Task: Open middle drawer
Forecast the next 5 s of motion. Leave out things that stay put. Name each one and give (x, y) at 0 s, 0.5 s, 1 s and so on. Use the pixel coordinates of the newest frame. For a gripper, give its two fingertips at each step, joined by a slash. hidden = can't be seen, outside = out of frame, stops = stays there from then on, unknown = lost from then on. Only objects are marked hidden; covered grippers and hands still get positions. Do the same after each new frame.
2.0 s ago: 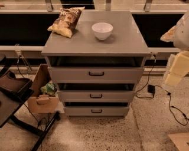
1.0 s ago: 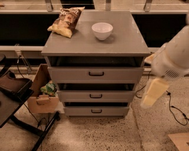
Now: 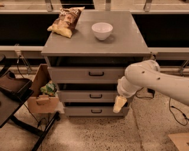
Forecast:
grey drawer with black handle: (96, 92) (96, 92) (96, 92) (96, 92) (96, 92) (96, 92) (96, 92) (96, 93) (96, 96) (96, 97) (96, 95)
robot gripper: (116, 111)/(119, 81) (115, 113)/(117, 83) (118, 114)/(118, 85) (123, 116)/(121, 88) (125, 113)/(122, 88) (123, 111)/(121, 87) (121, 110)/(120, 88) (121, 106)/(121, 88) (122, 104)/(122, 89) (122, 106)/(122, 90) (122, 108)/(122, 89)

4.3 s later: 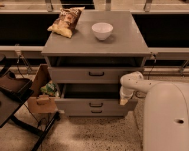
grey drawer with black handle: (96, 97) (96, 96) (96, 94) (96, 93) (96, 94) (96, 97) (96, 98) (96, 99) (96, 100) (96, 102) (96, 103)
robot gripper: (122, 105)/(122, 90) (122, 108)/(122, 89) (122, 110)/(122, 89) (122, 110)/(121, 88) (120, 106)/(120, 88) (122, 106)/(121, 89) (122, 105)/(121, 89) (123, 108)/(122, 93) (123, 110)/(123, 95) (124, 113)/(124, 98) (125, 115)/(125, 101)

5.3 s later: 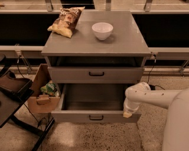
grey drawer with black handle: (96, 104) (96, 104) (96, 105) (96, 105) (96, 106) (96, 106) (96, 106) (96, 107) (96, 109) (96, 112) (96, 113)
robot gripper: (126, 117)/(126, 102) (126, 118)/(126, 104) (127, 120)/(127, 105) (127, 121)/(127, 106) (127, 124)/(128, 106) (127, 127)/(128, 106) (127, 131)/(128, 105) (121, 133)/(122, 110) (121, 131)/(121, 114) (122, 135)/(122, 116) (122, 136)/(122, 116)

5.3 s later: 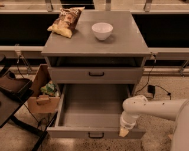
grey drawer with black handle: (96, 113) (96, 114) (96, 115) (96, 116) (96, 117) (96, 119) (96, 122) stops
robot gripper: (122, 136)/(122, 116) (123, 138)/(123, 120) (124, 140)/(124, 122) (125, 143)/(125, 124) (126, 145)/(126, 126) (127, 148)/(127, 130) (129, 150)/(128, 137) (129, 150)/(128, 137) (130, 150)/(129, 137) (135, 148)/(134, 131) (148, 139)/(147, 113)

